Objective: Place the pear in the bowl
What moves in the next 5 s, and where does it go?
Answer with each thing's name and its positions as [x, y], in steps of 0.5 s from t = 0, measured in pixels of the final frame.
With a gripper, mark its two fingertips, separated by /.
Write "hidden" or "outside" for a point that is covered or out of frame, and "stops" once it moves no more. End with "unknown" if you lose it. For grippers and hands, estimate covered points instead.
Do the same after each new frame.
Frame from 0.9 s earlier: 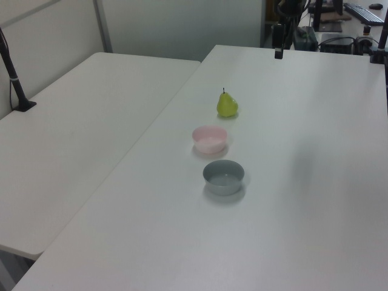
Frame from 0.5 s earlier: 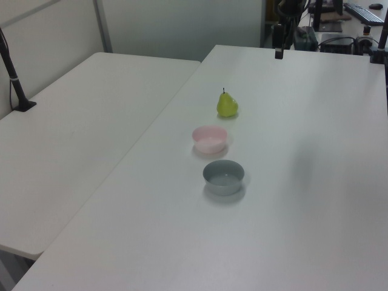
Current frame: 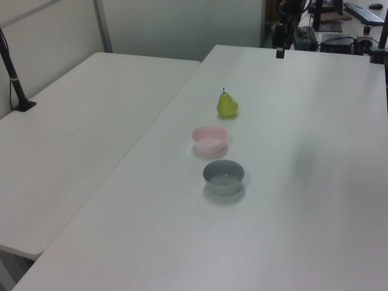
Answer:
green pear: [227, 105] [227, 105] [227, 105] [227, 105] [227, 105] [226, 103] [227, 81] [220, 80] [212, 100] [211, 115] [210, 124]
gripper: [289, 44]/[280, 57] [275, 50]/[268, 63] [256, 71]/[248, 84] [240, 90]/[232, 103] [232, 99]/[224, 112] [229, 100]/[223, 111] [229, 77]/[221, 87] [224, 76]/[215, 85] [215, 99]/[204, 110] [216, 110]/[205, 121] [214, 121]/[203, 133]

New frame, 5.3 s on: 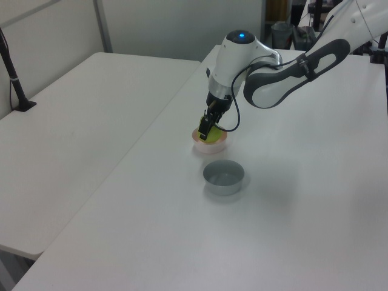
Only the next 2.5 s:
gripper: [213, 126]/[203, 138] [215, 124]/[202, 138] [215, 116]/[202, 130] [236, 82]/[222, 95] [269, 52]/[260, 64] [288, 36]/[280, 47]

